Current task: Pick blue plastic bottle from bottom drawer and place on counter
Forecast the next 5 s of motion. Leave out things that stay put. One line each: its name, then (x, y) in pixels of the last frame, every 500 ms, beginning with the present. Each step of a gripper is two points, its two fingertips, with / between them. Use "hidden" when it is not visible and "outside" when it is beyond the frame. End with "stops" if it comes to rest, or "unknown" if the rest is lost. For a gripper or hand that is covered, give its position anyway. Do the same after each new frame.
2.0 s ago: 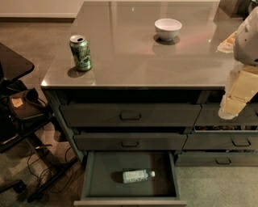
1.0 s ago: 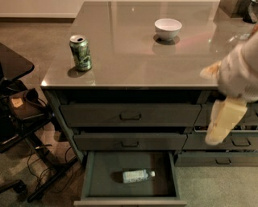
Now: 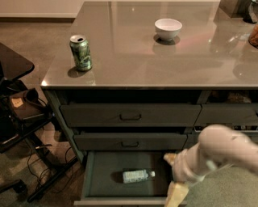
robot gripper: (167, 205)/(165, 156) (158, 205)/(159, 176) (153, 205)/(156, 183) (151, 204)/(156, 177) (152, 196)/(158, 157) (150, 194)/(156, 155) (146, 186)/(154, 152) (148, 177)/(158, 146) (148, 174)/(159, 145) (148, 174)/(158, 146) (148, 174)/(158, 148)

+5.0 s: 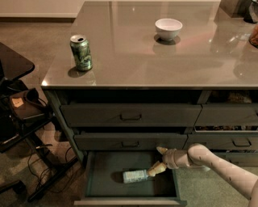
robot gripper: (148, 174)/(158, 148) (149, 176)/(158, 151) (149, 179)/(159, 155) (148, 181)/(158, 158) (146, 185)/(156, 160) (142, 184)/(154, 160) (139, 181)/(154, 158) (137, 185)/(152, 161) (136, 188)/(150, 163) (137, 185)/(147, 166) (138, 181)/(144, 168)

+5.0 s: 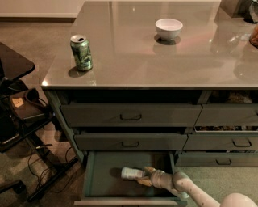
blue plastic bottle: (136, 175) (138, 174) (139, 173) (163, 169) (194, 166) (217, 165) (220, 161) (226, 153) (243, 133) (254, 120) hidden
robot gripper: (138, 181)/(144, 168) (140, 181)/(146, 169) (142, 180)/(147, 169) (166, 176)/(170, 165) (198, 175)/(202, 163) (219, 173)/(226, 162) (222, 169)/(228, 157) (223, 167)/(229, 154) outside outside outside

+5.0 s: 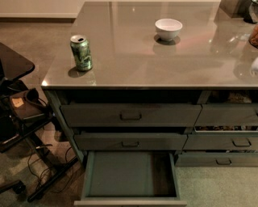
blue plastic bottle: hidden hidden hidden (219, 54) (219, 53) (204, 29) (193, 3) (192, 6) (183, 15) (173, 36) (166, 45)
robot gripper: outside outside outside (220, 63)/(229, 44) (219, 62)/(228, 42) (208, 38)/(216, 19) (202, 10)/(210, 0) (200, 13)/(207, 1) (188, 25)/(197, 5) (176, 44)/(182, 23) (169, 52)/(175, 32)

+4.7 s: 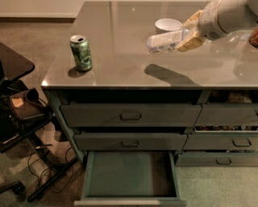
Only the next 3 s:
blue plastic bottle: (173, 40) (163, 47) (152, 52) (149, 54) (148, 52) stops
robot gripper: (176, 48)/(183, 27) (166, 54)/(172, 34) (155, 59)/(159, 40) (151, 61)/(155, 43) (150, 60)/(154, 42) (150, 61)/(156, 37) (151, 68)/(161, 27)

